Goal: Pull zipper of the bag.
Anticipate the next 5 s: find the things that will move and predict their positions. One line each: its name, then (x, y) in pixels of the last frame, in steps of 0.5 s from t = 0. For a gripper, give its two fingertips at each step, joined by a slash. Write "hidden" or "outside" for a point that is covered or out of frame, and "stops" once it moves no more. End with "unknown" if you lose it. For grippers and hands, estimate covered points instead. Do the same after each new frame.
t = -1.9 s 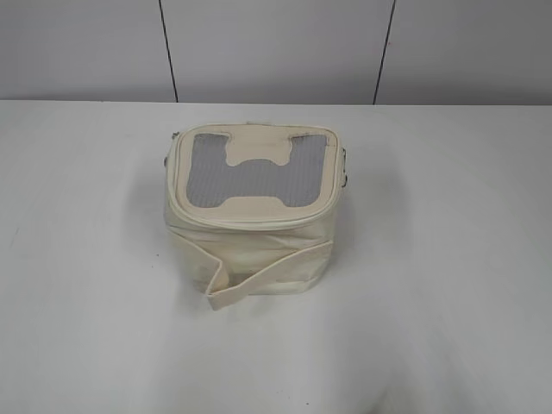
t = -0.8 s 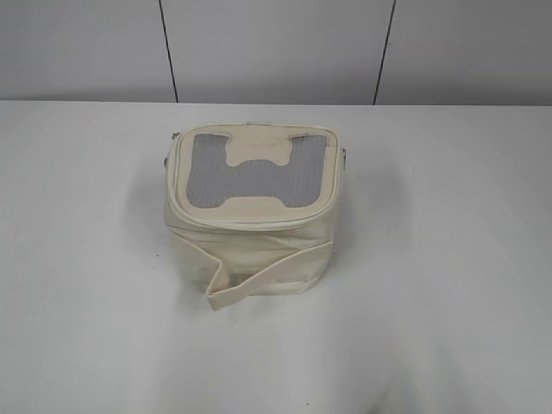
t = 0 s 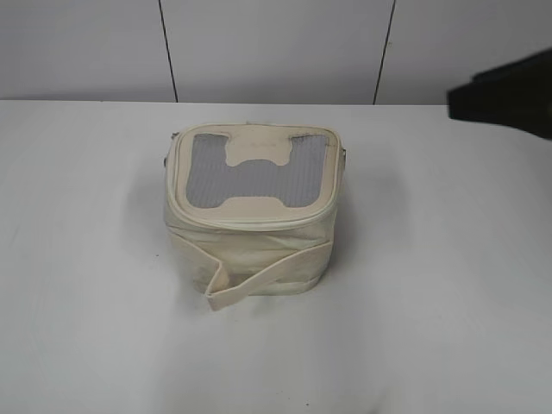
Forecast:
robot's left gripper: outside outside outside outside (45, 66)/(56, 62) (127, 145)/(137, 163) (152, 151)/(162, 171) (163, 147)/(175, 165) (167, 151)/(177, 167) (172, 151)/(178, 161) (174, 161)/(174, 161)
robot's right gripper: (457, 108)/(477, 95) (258, 86)/(267, 78) (211, 128)/(220, 122) (217, 143)/(219, 142) stops

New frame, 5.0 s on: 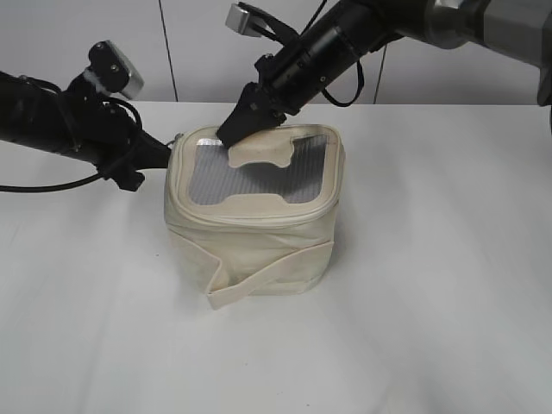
metal ring zipper pull: (167, 148) (154, 156) (141, 171) (140, 196) (187, 230) (215, 244) (230, 246) (241, 248) stops
robot's left gripper: (175, 160)/(175, 160) (148, 159)/(148, 159) (123, 194)/(123, 194) (123, 220)/(123, 220) (190, 264)/(190, 264) (269, 284)/(270, 284) (235, 269)/(251, 293) (155, 132)/(171, 142) (263, 107)/(272, 118) (280, 137)/(288, 151) (281, 144)/(282, 146)
robot's right gripper: (220, 142)/(221, 142) (220, 142)/(221, 141) (214, 141)/(215, 140) (211, 139)/(213, 139) (220, 137)/(222, 138) (222, 136)/(224, 136) (241, 119)/(261, 125) (325, 95)/(341, 102) (360, 167)/(379, 170) (362, 181)/(385, 184) (352, 182)/(374, 181)

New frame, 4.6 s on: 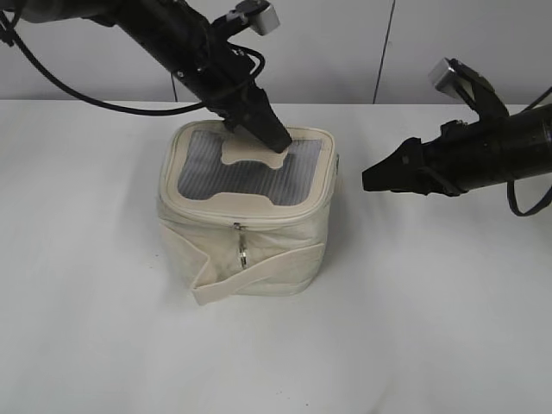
cream fabric bag with mesh lid: (246, 207) (246, 206) (247, 206) (247, 205) (248, 205) (248, 205) (249, 204) (251, 204) (254, 203) (257, 202) (259, 200)
metal ring zipper pull: (241, 248) (245, 246) (248, 244) (250, 243) (251, 243) (252, 242) (257, 240) (261, 239) (264, 239) (267, 236) (268, 234)
metal ring zipper pull: (337, 168) (336, 168) (335, 168) (339, 165) (338, 170) (337, 173) (335, 168) (338, 167) (348, 184) (323, 216) (285, 232)
robot's left gripper: (279, 138)/(287, 151) (281, 144)/(282, 146) (281, 143)/(283, 145) (281, 142)/(282, 144) (281, 142)/(282, 143) (281, 141)/(282, 143) (281, 141)/(282, 143) (279, 139)/(280, 141) (280, 139)/(281, 140) (287, 135)/(288, 135) (289, 130)/(291, 131)
robot's right gripper: (362, 180)/(385, 183) (344, 186)/(367, 184) (318, 188)/(342, 185) (323, 183)/(324, 183) (347, 217)/(347, 217) (331, 201)/(351, 195) (314, 174)/(338, 167) (316, 180)/(330, 175) (342, 201)/(357, 195) (317, 248)/(331, 240) (233, 252)/(250, 243)

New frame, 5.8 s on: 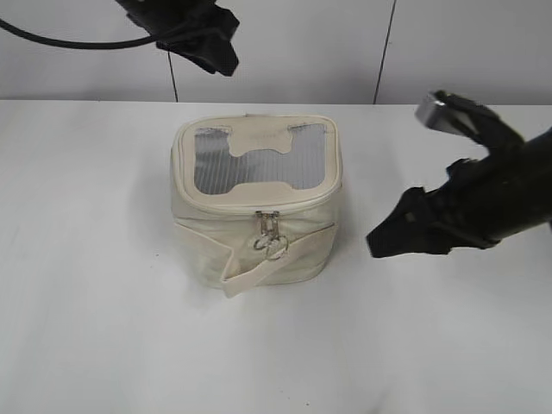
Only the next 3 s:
robot's left gripper: (228, 69)/(242, 72) (100, 96)/(119, 103) outside stops
robot's right gripper: (363, 251)/(396, 248) (479, 281)/(521, 276) outside stops

